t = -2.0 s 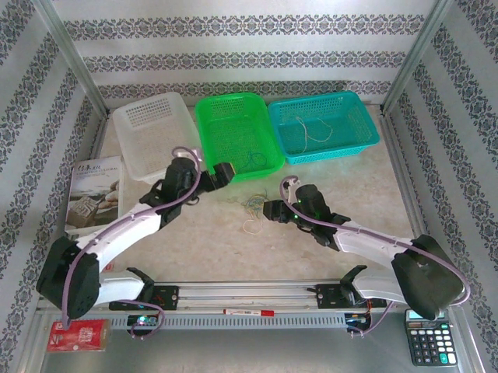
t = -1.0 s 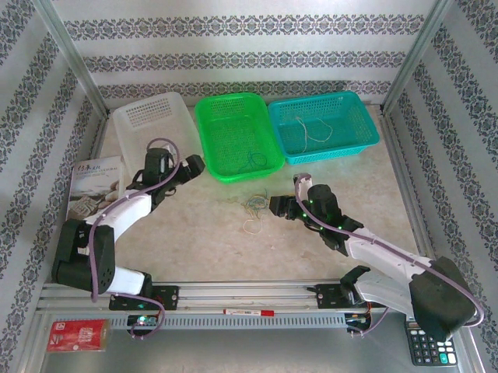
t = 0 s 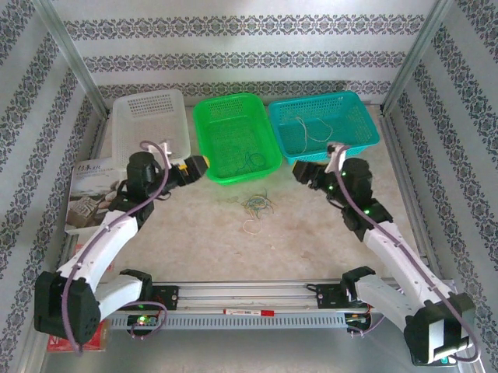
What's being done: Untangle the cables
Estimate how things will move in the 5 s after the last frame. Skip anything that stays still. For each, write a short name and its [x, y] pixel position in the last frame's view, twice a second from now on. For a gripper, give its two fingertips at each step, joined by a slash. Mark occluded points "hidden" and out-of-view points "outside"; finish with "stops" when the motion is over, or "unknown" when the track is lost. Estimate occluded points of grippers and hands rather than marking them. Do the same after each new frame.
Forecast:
white cable: [254, 218] [254, 218] [254, 218] [254, 213] [255, 207] [252, 202] [249, 197] [251, 194] [250, 189] [247, 183] [260, 161]
multicolored cable tangle: [258, 205] [258, 205] [258, 205] [258, 205] [258, 205] [256, 208] [254, 211] [253, 212] [252, 211] [248, 214] [245, 217]
yellow cable: [256, 206] [256, 206] [256, 206] [256, 206] [256, 206] [253, 209] [250, 211] [250, 212] [250, 211] [247, 214] [244, 217]
yellow cable: [255, 207] [255, 207] [255, 207] [255, 207] [255, 207] [253, 211] [250, 213] [250, 214] [250, 212] [247, 216] [244, 218]
yellow-green cable: [259, 204] [259, 204] [259, 204] [259, 204] [259, 204] [257, 208] [256, 212] [254, 213] [254, 212] [249, 215] [246, 217]
robot's left gripper: [190, 166]/[207, 161] [219, 208]/[238, 208] [240, 213]/[252, 216] [243, 222]/[252, 225] [260, 205]/[260, 205] [255, 194]/[255, 194] [248, 192]/[248, 192] [253, 189]/[253, 189] [253, 187]/[257, 193] [257, 189]/[262, 194] [255, 203]/[259, 206]
robot's right gripper: [294, 163]/[307, 164] [303, 157]/[315, 159] [297, 184]/[308, 188] [286, 196]/[298, 200] [284, 197]/[295, 199] [279, 188]/[290, 190] [272, 177]/[281, 179] [255, 172]/[263, 174] [248, 164]/[248, 164] [240, 154]/[240, 154] [250, 119]/[250, 119]

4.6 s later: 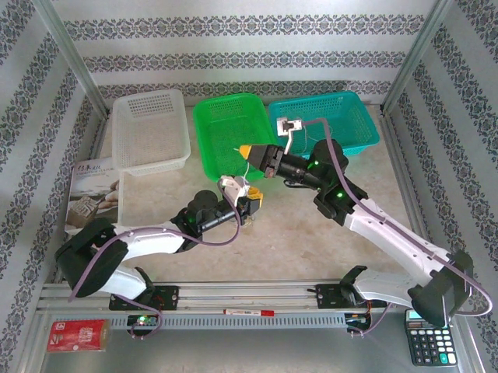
white cable: [247, 182] [263, 156] [280, 129] [276, 121] [297, 104] [296, 114] [296, 125] [298, 133] [300, 140] stops
robot's left gripper: [259, 191]/[262, 195] [254, 206]/[257, 209] [251, 211]/[254, 213] [249, 198]/[259, 206] [240, 180]/[260, 195] [225, 173]/[249, 186] [224, 175]/[248, 187] [224, 177]/[249, 188] [216, 188]/[240, 193] [197, 198]/[223, 197] [205, 203]/[231, 204]
robot's right gripper: [241, 150]/[241, 150] [257, 105]/[257, 105] [297, 44]/[297, 44] [310, 30]/[310, 30] [304, 31]/[304, 31] [313, 43]/[313, 43] [312, 74]/[313, 74] [318, 87]/[329, 94] [278, 139]/[289, 142] [245, 200]/[254, 200] [242, 206]/[249, 207]

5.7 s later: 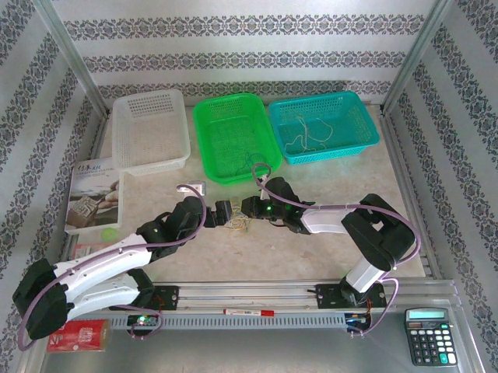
yellow cable: [239, 217] [240, 210] [240, 206] [240, 204] [240, 202] [241, 193] [243, 179] [232, 153] [176, 119] [156, 120] [159, 138]
robot's left gripper: [200, 203]/[226, 203] [201, 203]/[227, 206] [220, 198]/[239, 209] [234, 192]/[246, 202] [246, 192]/[246, 192] [248, 180]/[248, 181] [252, 172]/[252, 172] [250, 154]/[250, 154] [179, 116]/[179, 116] [158, 109]/[158, 109] [161, 116]/[163, 116]
robot's right gripper: [241, 207]/[242, 207] [242, 196]/[242, 196] [243, 184]/[243, 184] [244, 184]/[244, 184] [245, 182]/[248, 182] [261, 200]/[272, 195] [248, 206]/[260, 198] [248, 197]/[260, 192] [257, 201]/[271, 197] [264, 202]/[286, 199] [270, 200]/[292, 198]

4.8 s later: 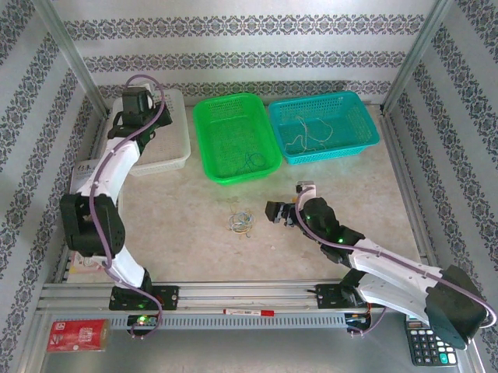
multicolored cable tangle: [241, 222] [241, 222] [241, 222] [241, 222] [251, 221] stops
yellow cable: [156, 132] [162, 146] stops
yellow cable: [241, 225] [241, 225] [241, 225] [241, 225] [247, 223] [249, 223] [249, 223] [248, 223] [247, 221] [249, 211] [250, 200]
yellow-green cable: [242, 223] [242, 223] [242, 223] [242, 223] [250, 220] [253, 219] [253, 219] [253, 219] [252, 219] [252, 216] [256, 222]
robot's left gripper: [163, 110]/[163, 110] [150, 123]/[173, 115] [184, 147]/[206, 141] [191, 191]/[211, 184] [202, 198]/[223, 192] [220, 212]/[236, 210] [227, 216]/[239, 215] [234, 216]/[240, 215] [238, 212]/[238, 212] [249, 188]/[249, 188] [253, 185]/[253, 185]
robot's right gripper: [269, 201]/[292, 200] [265, 206]/[282, 203] [253, 216]/[266, 213] [241, 217]/[254, 215] [263, 209]/[267, 210] [265, 208]/[270, 208] [266, 210]/[271, 210] [267, 209]/[271, 209] [266, 207]/[272, 208] [262, 194]/[274, 193] [249, 200]/[259, 195]

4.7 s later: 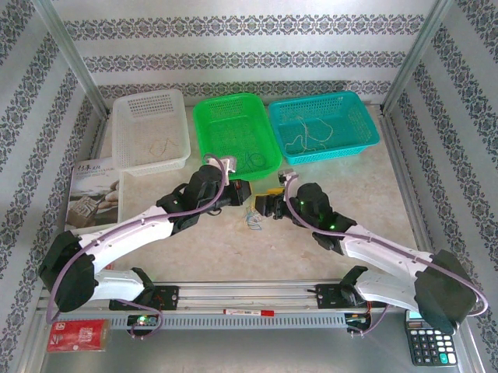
yellow cable: [251, 206] [250, 196] [249, 187] [228, 168] [181, 147] [157, 145] stops
yellow-green cable: [252, 214] [259, 226] [266, 238] [270, 246] [270, 246] [270, 246] [270, 246] [270, 248] [270, 251] [269, 251] [266, 248]
robot's left gripper: [251, 187]/[251, 187] [254, 184]/[254, 184] [250, 157]/[250, 157] [237, 151]/[237, 151] [167, 125]/[167, 125] [147, 115]/[147, 115] [141, 122]/[163, 111] [190, 151]/[209, 143] [199, 156]/[216, 148] stops
robot's right gripper: [255, 197]/[266, 193] [249, 201]/[255, 198] [254, 204]/[261, 201] [262, 196]/[270, 194] [269, 200]/[277, 198] [274, 214]/[282, 212] [277, 227]/[285, 226] [274, 240]/[282, 238] [270, 246]/[280, 244] [268, 250]/[278, 246] [271, 253]/[275, 251]

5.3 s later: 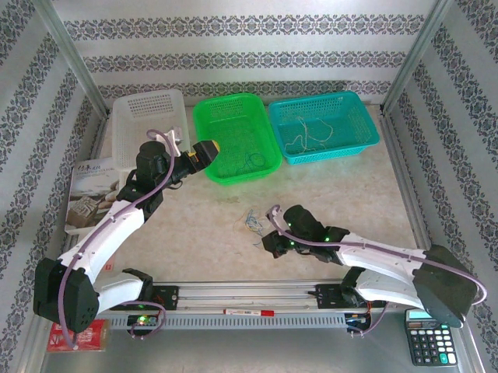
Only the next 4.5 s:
yellow-green cable: [265, 246] [260, 219] [259, 195] [263, 179] [263, 173] stops
robot's left gripper: [201, 155]/[218, 146] [201, 161]/[217, 153] [208, 170]/[223, 161] [216, 173]/[230, 164] [241, 173]/[248, 164] [236, 167]/[241, 162] [250, 181]/[255, 178] [257, 183]/[260, 182] stops
robot's right gripper: [262, 242]/[262, 242] [256, 216]/[256, 216] [256, 202]/[256, 202] [261, 188]/[261, 188] [260, 187]/[260, 187] [264, 182]/[264, 182] [264, 183]/[264, 183] [264, 183]/[264, 183] [271, 178]/[274, 178] [282, 173]/[287, 174]

